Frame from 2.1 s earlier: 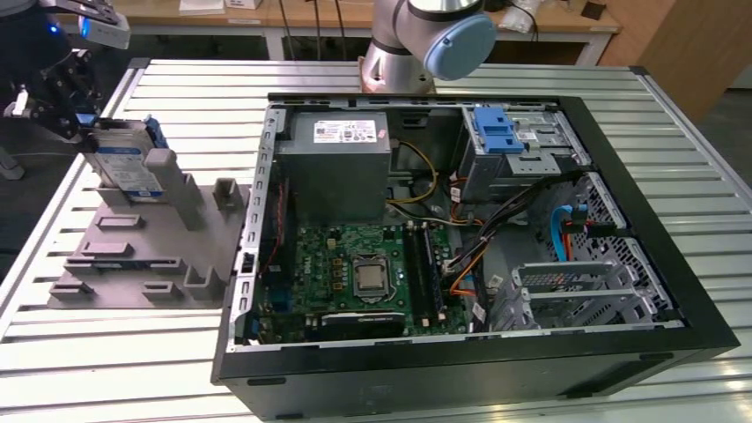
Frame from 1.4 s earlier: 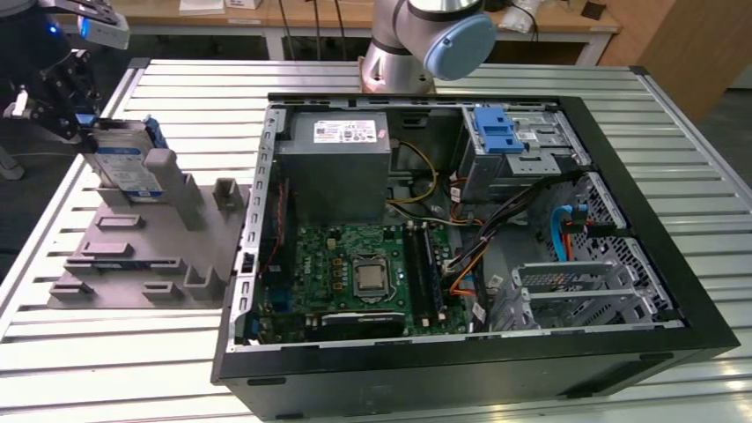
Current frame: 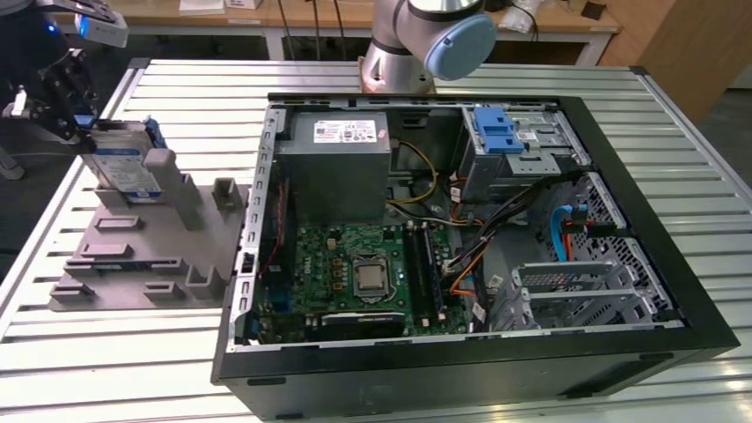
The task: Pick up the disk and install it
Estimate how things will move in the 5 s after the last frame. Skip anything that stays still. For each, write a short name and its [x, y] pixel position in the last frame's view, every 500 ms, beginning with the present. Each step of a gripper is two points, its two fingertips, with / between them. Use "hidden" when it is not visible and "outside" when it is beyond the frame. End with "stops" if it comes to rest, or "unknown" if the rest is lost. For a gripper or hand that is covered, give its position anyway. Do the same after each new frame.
gripper: [98, 137]/[89, 151] [99, 135]/[88, 153] [99, 135]/[88, 153] [98, 137]/[89, 151] [97, 137]/[89, 151] [95, 132]/[86, 146] [94, 131]/[85, 145] [94, 131]/[85, 145] [93, 129]/[84, 143] [91, 127]/[82, 141] [89, 124]/[80, 138]

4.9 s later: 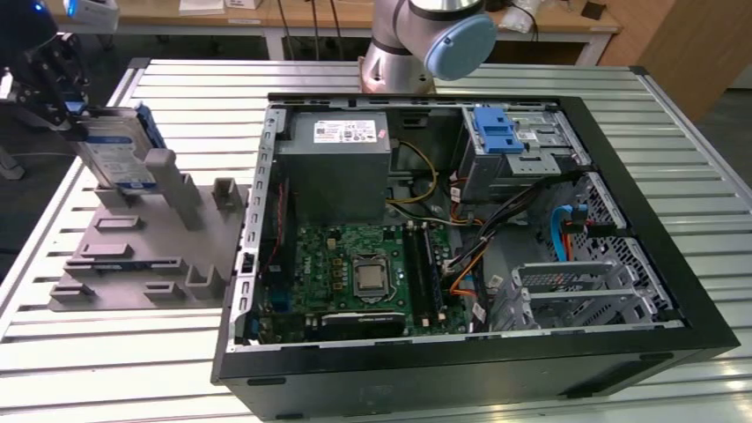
hard disk in blue caddy: [123, 150] [123, 149] [122, 147] [120, 145] [119, 143] [118, 141] [116, 139] [114, 135] [112, 131] [109, 126] [108, 123]
gripper: [90, 125]/[81, 139] [88, 123]/[79, 137] [87, 121]/[78, 135] [86, 119]/[76, 133] [85, 117]/[75, 131] [83, 115]/[73, 129] [81, 112]/[71, 126] [79, 108]/[69, 123] [76, 104]/[66, 118] [72, 98]/[62, 112] [70, 95]/[59, 109]

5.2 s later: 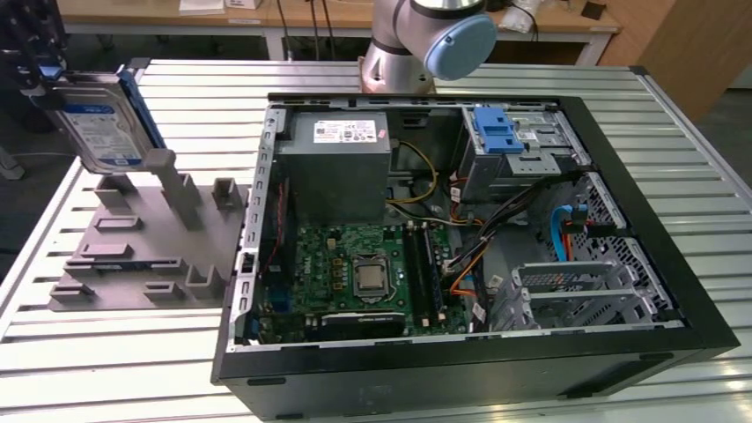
hard disk in blue caddy: [107, 122] [105, 119] [104, 116] [102, 114] [100, 111] [99, 108] [98, 106] [96, 104] [94, 101] [92, 98] [90, 95]
gripper: [69, 94]/[58, 108] [67, 90]/[56, 104] [64, 86]/[53, 100] [62, 83]/[51, 97] [61, 80]/[49, 94] [59, 78]/[47, 92] [57, 75]/[45, 89] [55, 72]/[43, 86] [53, 69]/[41, 83] [51, 66]/[39, 80] [48, 62]/[36, 76]

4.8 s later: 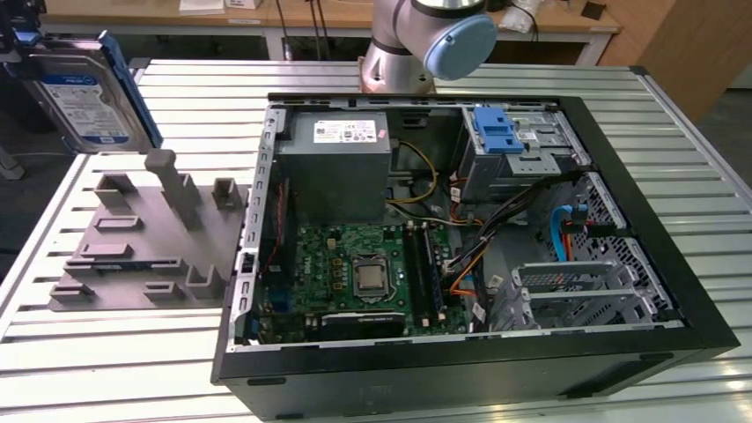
hard disk in blue caddy: [90, 96] [89, 93] [87, 89] [84, 85] [82, 80] [80, 77] [77, 72] [76, 69] [73, 63] [68, 57] [63, 51]
gripper: [49, 64]/[37, 77] [47, 59]/[34, 73] [44, 55]/[31, 69] [41, 51]/[28, 65] [39, 47]/[25, 61] [36, 43]/[22, 56] [33, 38]/[19, 52] [30, 33]/[16, 47] [26, 28]/[12, 41] [22, 21]/[7, 35] [16, 13]/[1, 26]

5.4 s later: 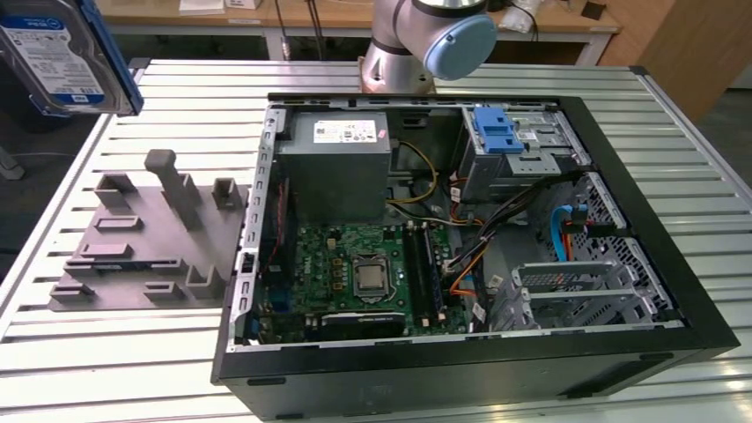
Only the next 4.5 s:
hard disk in blue caddy: [61, 46] [57, 39] [52, 30] [47, 20] [43, 12] [42, 11] [42, 11] [39, 14] [43, 15] [48, 15]
gripper: [12, 6]/outside [9, 1]/outside outside outside outside outside outside outside outside outside

